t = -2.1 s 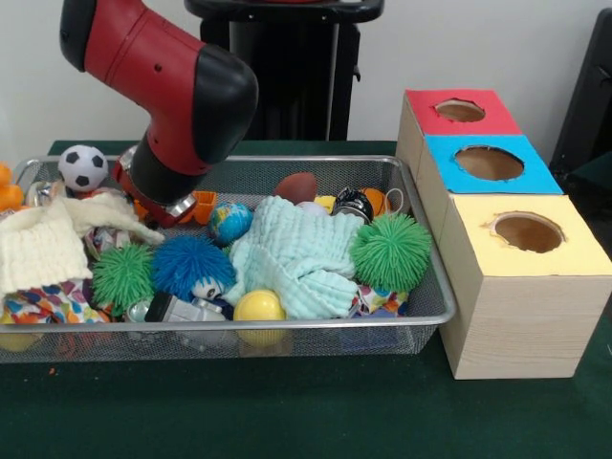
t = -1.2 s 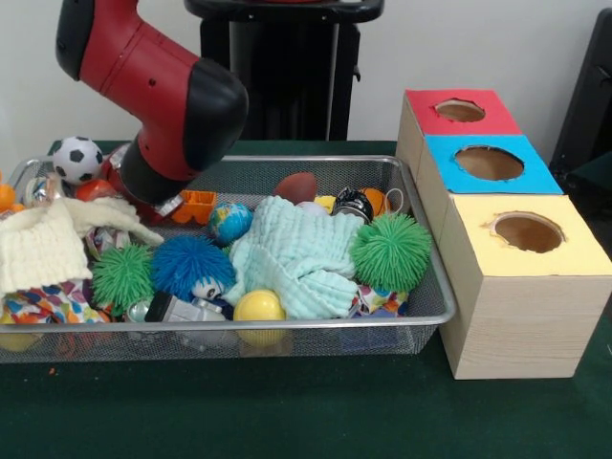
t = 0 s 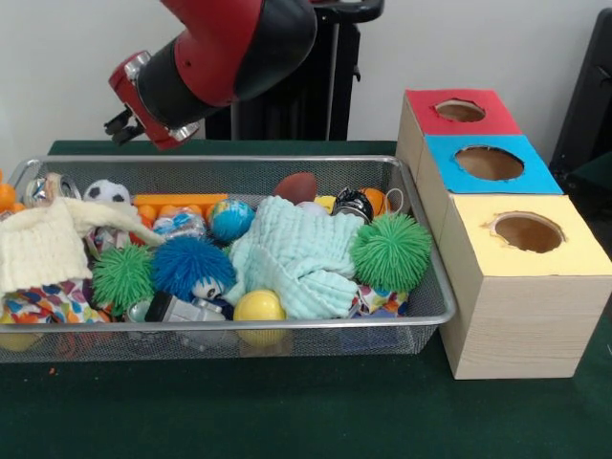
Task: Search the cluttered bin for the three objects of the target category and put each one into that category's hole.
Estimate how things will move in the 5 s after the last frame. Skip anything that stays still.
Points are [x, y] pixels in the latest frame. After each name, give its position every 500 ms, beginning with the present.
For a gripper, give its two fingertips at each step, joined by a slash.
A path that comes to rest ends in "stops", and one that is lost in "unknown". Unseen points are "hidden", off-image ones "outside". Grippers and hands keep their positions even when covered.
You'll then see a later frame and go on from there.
red ball: [134, 229] [146, 230] stops
gripper: [108, 136]/[108, 136] [87, 154]/[87, 154] [90, 208]/[66, 184] [140, 225]/[116, 203] [200, 223]/[173, 203] [231, 214]/[201, 195] [227, 207]/[198, 192] [203, 190]/[172, 179] [215, 186]/[184, 176] [233, 184]/[201, 177] [197, 184]/[165, 177]

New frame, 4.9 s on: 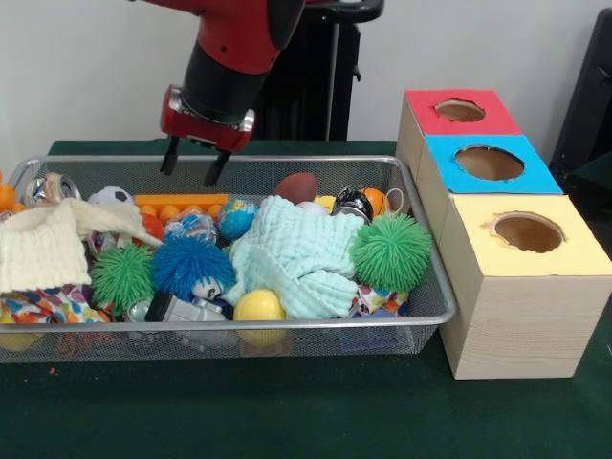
gripper: [200, 184]/[168, 177] [166, 186]/[134, 178] [178, 213]/[147, 207] [194, 237]/[162, 232] [194, 238]/[162, 233] [205, 234]/[173, 228] [233, 229]/[201, 224] [244, 246]/[212, 242] [232, 266]/[201, 263] [228, 258]/[197, 254] [223, 243]/[192, 238]

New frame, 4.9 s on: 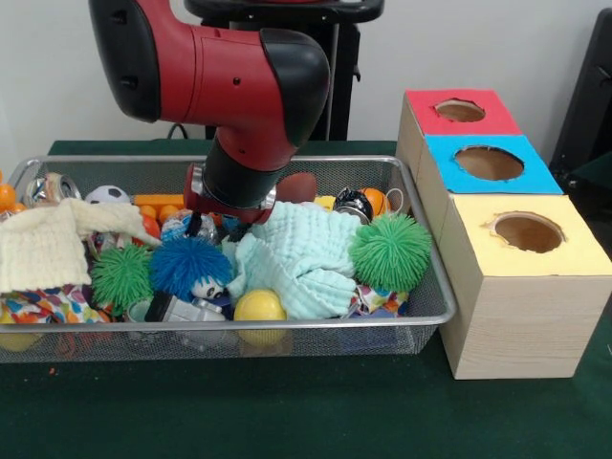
crushed blue and silver can: [187, 229] [187, 230] [187, 231] [190, 232] [190, 232] [183, 239] [180, 242] [179, 243] [178, 245] [177, 245] [179, 240]
gripper: [223, 244]/[192, 239] [212, 236]/[181, 230] [212, 240]/[182, 234] [225, 232]/[194, 226] [217, 225]/[186, 219] [197, 235]/[167, 230] [196, 236]/[167, 231] [181, 237]/[181, 237] [177, 238]/[177, 238] [178, 237]/[178, 237] [177, 211]/[177, 211]

